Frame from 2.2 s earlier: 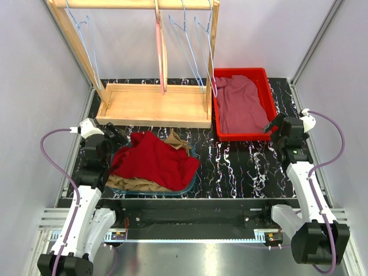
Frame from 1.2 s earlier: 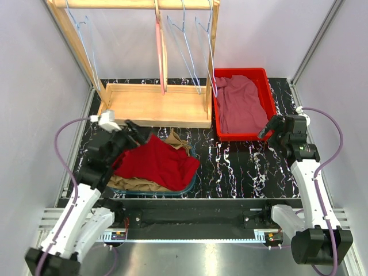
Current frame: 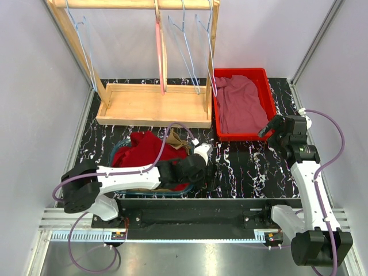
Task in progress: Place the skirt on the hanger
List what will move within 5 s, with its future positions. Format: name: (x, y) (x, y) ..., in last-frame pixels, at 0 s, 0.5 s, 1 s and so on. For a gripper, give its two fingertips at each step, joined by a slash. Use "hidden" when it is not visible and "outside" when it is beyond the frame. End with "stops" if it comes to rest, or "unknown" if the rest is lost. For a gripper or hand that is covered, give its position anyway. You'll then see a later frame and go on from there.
red pleated skirt: (153, 162) (137, 155) (110, 145) (103, 143) (105, 145) (107, 146) (107, 147) (109, 145) (114, 136) (129, 143) (138, 148)
teal plastic basket: (152, 167) (137, 161) (110, 151) (103, 148) stops
tan garment: (149, 165) (133, 158) (105, 150) (97, 148) (98, 148) (99, 149) (99, 149) (99, 149) (100, 150) (98, 151) (96, 153)
robot's left gripper: (202, 177)/(219, 183) (188, 175)/(207, 175) (149, 175)/(169, 172) (160, 159)/(179, 161) (106, 148)/(126, 136) (95, 152)/(109, 136) (101, 141)/(102, 140) (100, 136)/(100, 136) (96, 119)/(96, 119) (123, 107)/(123, 107) (171, 142)/(171, 142)
robot's right gripper: (261, 132)/(276, 144) (261, 133)/(276, 145) (261, 134)/(276, 146) (262, 134)/(277, 146) (261, 133)/(276, 145) (257, 132)/(271, 144) (255, 133)/(268, 144) (255, 132)/(268, 143) (255, 130)/(268, 142) (257, 126)/(271, 137) (255, 125)/(270, 136)

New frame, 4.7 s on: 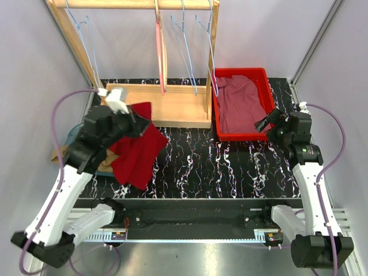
red pleated skirt: (136, 147) (139, 148) (141, 151) (140, 150) (140, 151) (146, 156) (151, 162) (152, 163) (151, 158) (150, 141) (185, 137)
robot's left gripper: (149, 121)/(149, 121) (173, 159)/(173, 159) (162, 172)/(162, 172) (156, 175)/(156, 175) (155, 174)/(156, 174) (146, 151)/(166, 153) (169, 140)/(189, 145) (161, 143)/(177, 147) (157, 130)/(157, 130) (119, 100)/(119, 99) (138, 102)/(139, 102)
robot's right gripper: (256, 124)/(271, 136) (249, 127)/(263, 136) (200, 146)/(213, 148) (175, 157)/(187, 158) (170, 166)/(171, 166) (191, 178)/(191, 178) (195, 179)/(195, 179) (198, 183)/(198, 183) (195, 173)/(195, 173) (187, 128)/(187, 128) (218, 116)/(218, 116)

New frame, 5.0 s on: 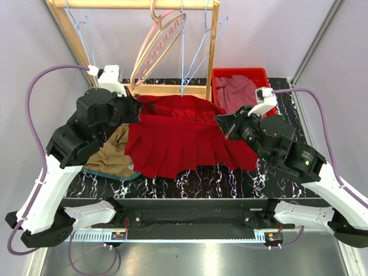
red pleated skirt: (187, 137) (194, 144) (200, 150) (201, 164) (198, 164) (188, 159) (186, 159) (186, 158) (182, 144) (181, 141) (182, 151)
teal plastic basket: (108, 151) (108, 151) (108, 151) (108, 151) (106, 150) (98, 148) stops
tan garment: (103, 151) (103, 151) (103, 151) (102, 150) (101, 149) (94, 148) stops
robot's left gripper: (138, 102)/(139, 102) (167, 111)/(168, 111) (179, 120)/(179, 120) (164, 159)/(165, 159) (155, 161)/(155, 161) (143, 154)/(144, 153) (139, 154)/(153, 149) (151, 154)/(151, 154) (140, 118)/(140, 118) (140, 112)/(140, 112) (154, 154)/(155, 154)
robot's right gripper: (218, 116)/(218, 116) (240, 120)/(240, 120) (246, 128)/(246, 128) (222, 166)/(222, 166) (211, 166)/(211, 166) (202, 160)/(202, 160) (210, 171)/(210, 171) (210, 173)/(210, 173) (215, 135)/(215, 135) (222, 131)/(222, 131) (219, 168)/(219, 168)

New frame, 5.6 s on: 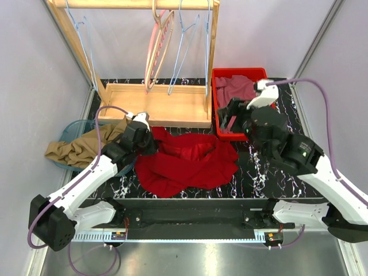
light blue wire hanger: (206, 49) (206, 49) (206, 49) (209, 46) (220, 73) (228, 126) (215, 162) (197, 166) (192, 163) (194, 160) (195, 159)
robot's left gripper: (158, 146)/(158, 146) (160, 148)/(160, 148) (160, 149)/(161, 149) (160, 149)/(160, 149) (158, 148)/(158, 148) (153, 147)/(153, 147) (152, 147)/(153, 147) (159, 147)/(160, 147) (172, 154)/(172, 155) (165, 144)/(182, 152) (157, 133)/(178, 145)
robot's right gripper: (217, 110)/(235, 111) (210, 64)/(224, 63) (199, 49)/(205, 48) (207, 43)/(207, 43) (219, 69)/(219, 69) (229, 136)/(229, 136) (219, 161)/(219, 161) (199, 167)/(199, 167) (196, 164)/(196, 164) (195, 159)/(195, 159) (198, 156)/(198, 156)

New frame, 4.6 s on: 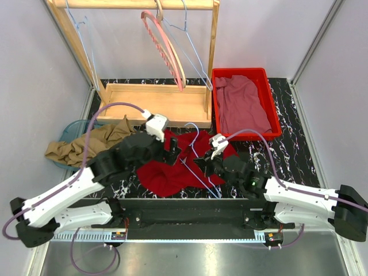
red pleated skirt: (185, 162) (183, 162) (183, 162) (182, 162) (181, 164) (181, 166) (177, 167) (174, 172) (174, 172) (174, 170) (177, 169)
light blue wire hanger: (194, 159) (195, 159) (195, 159) (195, 159) (194, 155) (192, 152) (194, 155) (192, 162) (191, 160) (188, 154) (184, 146)
robot's left gripper: (162, 140)/(181, 149) (159, 134)/(178, 146) (166, 125)/(179, 143) (173, 131)/(178, 148) (180, 143)/(181, 152) (183, 147)/(183, 148) (185, 153)/(185, 154) (183, 158)/(183, 159) (182, 155)/(182, 156) (175, 147)/(176, 148) (170, 139)/(171, 141)
robot's right gripper: (195, 158)/(195, 158) (199, 156)/(199, 156) (200, 158)/(200, 158) (196, 158)/(196, 158) (193, 158)/(193, 158) (201, 147)/(214, 143) (234, 135)/(246, 139) (209, 145)/(219, 145) (207, 154)/(207, 154) (226, 154)/(226, 154) (240, 151)/(240, 151)

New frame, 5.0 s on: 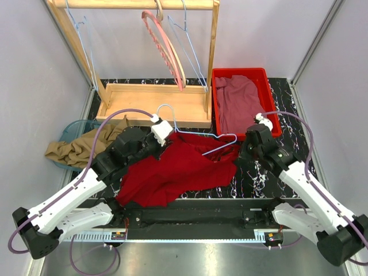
red pleated skirt: (177, 169) (178, 166) (182, 163) (186, 161) (191, 158) (193, 157) (194, 170) (196, 172) (195, 171) (193, 171) (198, 172)
light blue wire hanger: (184, 146) (183, 143) (185, 142) (189, 144) (198, 135) (208, 126) (204, 151) (204, 156) (202, 157) (199, 157) (203, 158)
robot's left gripper: (171, 140)/(172, 141) (171, 137)/(172, 138) (171, 135)/(172, 136) (175, 138)/(176, 139) (186, 131)/(188, 133) (195, 115)/(196, 117) (190, 146)/(191, 147) (193, 152)/(193, 154) (191, 154)/(192, 155) (190, 155)/(190, 156) (185, 140)/(189, 151)
robot's right gripper: (240, 151)/(240, 151) (239, 141)/(239, 141) (244, 132)/(244, 132) (244, 119)/(244, 119) (234, 122)/(234, 122) (223, 127)/(223, 127) (223, 150)/(223, 150) (216, 149)/(223, 146) (203, 148)/(208, 143) (198, 152)/(201, 149) (201, 150)/(201, 150)

